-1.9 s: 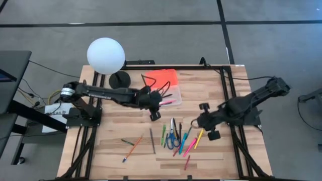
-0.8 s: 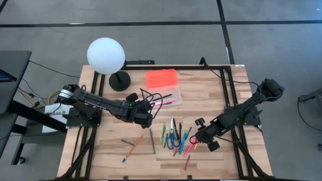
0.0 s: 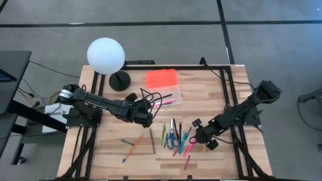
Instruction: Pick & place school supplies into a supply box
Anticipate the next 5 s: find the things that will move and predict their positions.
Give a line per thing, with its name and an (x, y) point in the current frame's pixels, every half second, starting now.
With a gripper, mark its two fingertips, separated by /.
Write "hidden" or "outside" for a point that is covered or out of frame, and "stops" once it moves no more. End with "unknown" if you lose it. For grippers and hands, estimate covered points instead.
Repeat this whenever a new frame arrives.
yellow pen: (204, 142) (209, 144) (211, 143) (210, 144) hidden (208, 140) hidden hidden hidden (209, 141) (208, 139)
robot's left gripper: (145, 106)/(148, 110) (145, 104)/(147, 108) (144, 98)/(147, 102) stops
robot's right gripper: (199, 140)/(197, 137) (201, 136)/(200, 133) (210, 145)/(211, 142) (217, 152)/(217, 149) (206, 155)/(206, 152) (207, 148)/(207, 146) (209, 142)/(209, 139) (208, 142)/(209, 140) (210, 143)/(211, 140) (209, 140)/(209, 140) (208, 138)/(208, 137)

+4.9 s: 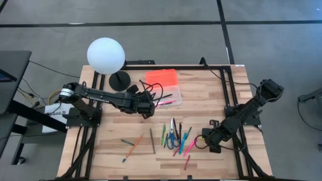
yellow pen: (209, 140) (203, 133) (196, 126) (195, 125) (195, 125) (195, 125) (195, 125) (195, 125) (196, 124) (194, 118) (185, 105)
robot's left gripper: (145, 97)/(147, 101) (139, 99)/(141, 103) (135, 103)/(138, 107) (133, 106)/(136, 109) (132, 106)/(135, 109) (132, 106)/(135, 110) (132, 106)/(135, 110) (132, 105)/(136, 109) (133, 104)/(136, 108) (129, 104)/(132, 107) (126, 108)/(129, 111)
robot's right gripper: (209, 139)/(209, 138) (205, 134)/(205, 134) (191, 113)/(191, 113) (195, 121)/(194, 118) (195, 126)/(195, 121) (193, 127)/(193, 123) (195, 125)/(195, 123) (194, 123)/(195, 123) (193, 123)/(193, 122) (191, 118)/(191, 118) (180, 103)/(180, 103)

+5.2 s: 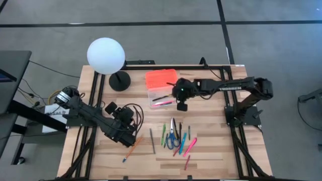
yellow pen: (180, 100) (172, 100) (167, 101) stops
robot's left gripper: (125, 109)/(129, 112) (125, 110)/(128, 113) (125, 110)/(128, 113) (125, 109)/(129, 112) (124, 117)/(127, 121) (128, 134)/(131, 137) (128, 138)/(130, 142) (126, 142)/(127, 146) (128, 141)/(128, 146) (128, 141)/(128, 143) (127, 139)/(127, 140)
robot's right gripper: (174, 97)/(174, 97) (165, 96)/(165, 96) (163, 97)/(163, 97) (164, 99)/(164, 96) (169, 96)/(169, 93) (181, 99)/(180, 95) (187, 103)/(186, 99) (191, 109)/(190, 105) stops

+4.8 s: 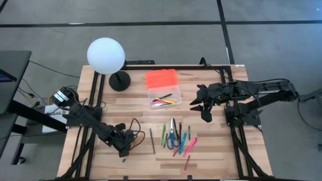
robot's left gripper: (127, 140)/(127, 140) (128, 139)/(128, 140) (128, 140)/(129, 141) (130, 136)/(130, 136) (138, 127)/(138, 127) (153, 102)/(153, 102) (160, 89)/(160, 89) (161, 90)/(162, 91) (159, 90)/(161, 93) (161, 100)/(162, 104) (155, 113)/(156, 117)
robot's right gripper: (190, 109)/(190, 105) (191, 109)/(191, 104) (191, 108)/(191, 104) (190, 108)/(190, 104) (190, 108)/(190, 103) (189, 105)/(190, 101) (186, 107)/(186, 103) (184, 109)/(185, 105) (186, 110)/(186, 106) (193, 119)/(192, 115) (191, 128)/(190, 124)

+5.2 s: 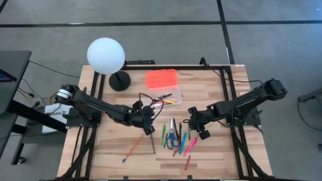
gray-green crayon: (189, 133) (189, 133) (190, 132) (190, 131) (190, 131) (185, 120) (181, 110) (172, 102) (164, 97) (162, 96) (162, 95)
robot's left gripper: (152, 114)/(154, 118) (151, 117)/(153, 120) (150, 117)/(152, 120) (150, 115)/(152, 119) (150, 114)/(152, 118) (149, 113)/(151, 117) (144, 112)/(146, 116) (142, 114)/(145, 118) (140, 116)/(143, 120) (140, 118)/(142, 121) (137, 126)/(140, 129)
robot's right gripper: (190, 130)/(189, 126) (190, 134)/(188, 130) (191, 134)/(189, 131) (193, 132)/(193, 131) (194, 132)/(194, 132) (194, 129)/(194, 129) (186, 114)/(186, 114) (172, 100)/(172, 100) (164, 96)/(164, 96) (163, 94)/(163, 92) (167, 95)/(167, 93)

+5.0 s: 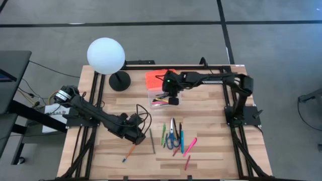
orange pencil: (133, 148) (133, 148) (133, 148) (133, 148) (133, 148) (133, 148) (133, 148) (132, 146) (131, 142) (129, 138) (129, 135)
robot's left gripper: (137, 126)/(140, 129) (132, 138)/(135, 141) (131, 142)/(134, 145) (131, 144)/(134, 147) (133, 141)/(136, 144) (132, 142)/(135, 148) (131, 142)/(132, 147) (130, 142)/(130, 146) (130, 139)/(128, 143) (132, 136)/(133, 140) (110, 125)/(115, 126)
robot's right gripper: (167, 95)/(167, 93) (175, 99)/(174, 97) (180, 101)/(179, 99) (183, 108)/(182, 105) stops

